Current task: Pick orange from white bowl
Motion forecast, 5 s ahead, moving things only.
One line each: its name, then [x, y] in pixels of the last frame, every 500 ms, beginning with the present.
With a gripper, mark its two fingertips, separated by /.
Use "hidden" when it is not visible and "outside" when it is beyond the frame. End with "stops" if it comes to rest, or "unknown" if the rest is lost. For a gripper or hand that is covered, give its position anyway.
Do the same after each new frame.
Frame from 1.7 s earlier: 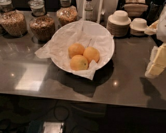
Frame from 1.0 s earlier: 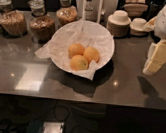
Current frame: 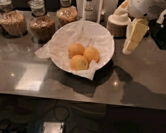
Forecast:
robot gripper: [115, 14]/[125, 53] [112, 11]/[123, 50] [110, 11]/[120, 49] [105, 13]/[114, 50] [95, 19]/[102, 53] [92, 26]/[97, 57] [89, 28]/[94, 58] [88, 30]/[91, 56] [87, 37]/[88, 53] [87, 43]/[87, 48] [88, 44]/[88, 46]

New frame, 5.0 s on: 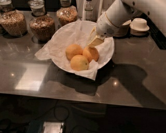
orange: [91, 54] [91, 54] [91, 54] [91, 54] [91, 54] [91, 54] [91, 54] [91, 54] [90, 54] [90, 53] [91, 46]
robot gripper: [88, 44]/[88, 46] [90, 40]/[91, 47] [92, 35]/[94, 48] [91, 28]/[99, 54] [90, 31]/[97, 56] [87, 39]/[92, 57] [85, 43]/[89, 60] [84, 44]/[90, 63] [84, 46]/[89, 64] [84, 48]/[88, 63] [85, 40]/[88, 56]

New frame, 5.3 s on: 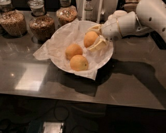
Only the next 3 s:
orange: [92, 40] [102, 26] [109, 20] [106, 33] [103, 43] [100, 52] [97, 61]
robot gripper: [86, 33]/[88, 50] [94, 16]/[96, 38] [98, 8]/[102, 36] [94, 20]/[98, 50] [90, 30]/[96, 60] [88, 40]/[94, 68] [85, 49]/[92, 76]

